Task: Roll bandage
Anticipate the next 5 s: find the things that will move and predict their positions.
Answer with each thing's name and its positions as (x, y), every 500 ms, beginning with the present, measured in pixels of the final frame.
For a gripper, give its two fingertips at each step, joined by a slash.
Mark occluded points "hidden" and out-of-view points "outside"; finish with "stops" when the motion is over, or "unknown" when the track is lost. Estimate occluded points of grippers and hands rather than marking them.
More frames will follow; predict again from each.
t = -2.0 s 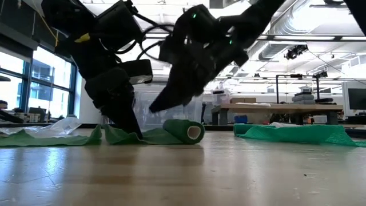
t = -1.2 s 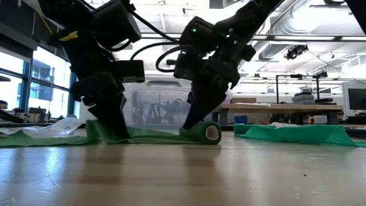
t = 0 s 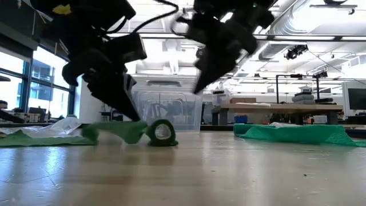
green bandage roll: (112, 133) (112, 137) (113, 137) (114, 136) (120, 136) (128, 136) (167, 132) (169, 133) (171, 133) (174, 133) (179, 132)
robot's left gripper: (138, 120)/(138, 120) (121, 131)/(120, 131) (113, 134)/(112, 135) (119, 131)/(118, 131) (104, 109)/(104, 109) (139, 145)/(139, 145) (149, 133)/(149, 133) (126, 116)/(126, 116) (154, 139)/(154, 139) (137, 132)/(137, 132) (155, 126)/(160, 124)
robot's right gripper: (193, 92)/(193, 92) (143, 102)/(144, 106) (167, 120)/(164, 126) (204, 123)/(196, 131) (188, 127)/(181, 131) (188, 126)/(180, 131) (225, 121)/(216, 128) (234, 120)/(228, 124) (226, 127)/(221, 130) (224, 119)/(223, 119) (237, 128)/(232, 129)

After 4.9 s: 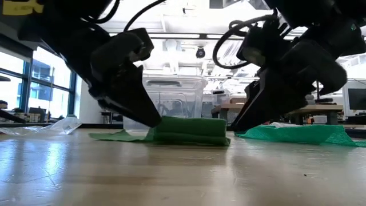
green bandage roll: (178, 132) (182, 133) (184, 133) (185, 133) (186, 133) (192, 124) (200, 109) (169, 43) (163, 11) (165, 7) (184, 36)
robot's left gripper: (154, 125)/(158, 123) (154, 129)/(159, 125) (164, 119)/(170, 116) (162, 128)/(170, 121) (163, 132)/(173, 124) (178, 129)/(186, 121) (194, 81)/(195, 80) outside outside outside outside
robot's right gripper: (237, 128)/(232, 129) (235, 126)/(230, 127) (237, 133)/(232, 133) (237, 132)/(232, 132) (235, 130)/(230, 131) (240, 132)/(234, 132) (275, 82)/(264, 89) outside outside outside outside

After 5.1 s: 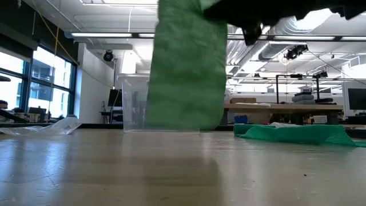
green bandage roll: (189, 43) (225, 40) (226, 34) (200, 44) (208, 27) (224, 6) (254, 4) (284, 15) (279, 10) hidden hidden
robot's left gripper: outside outside outside outside outside outside outside (243, 33)/(244, 31) (250, 24)/(250, 22) outside outside
robot's right gripper: (205, 16)/(205, 16) outside outside (208, 43)/(208, 43) (213, 4)/(213, 4) outside outside outside outside outside outside

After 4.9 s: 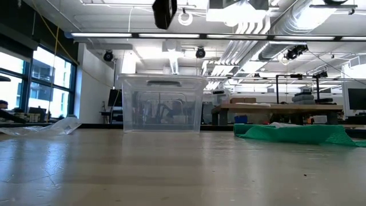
green bandage roll: hidden (226, 20) (206, 17) (274, 3) (269, 2) hidden hidden hidden (222, 14) (197, 20) (197, 13)

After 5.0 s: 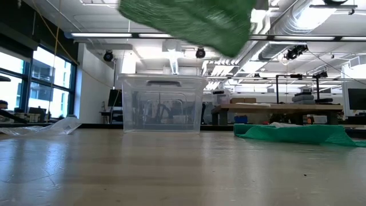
green bandage roll: (197, 13) (312, 9) hidden hidden hidden hidden hidden hidden hidden hidden (232, 29)

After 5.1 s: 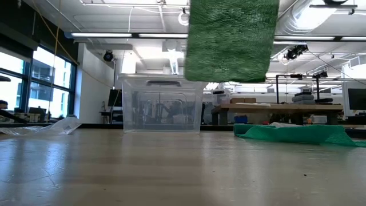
green bandage roll: (232, 29) (254, 11) (274, 6) (258, 10) (242, 15) (262, 18) (290, 17) (297, 11) (301, 6) (298, 5) (295, 4)

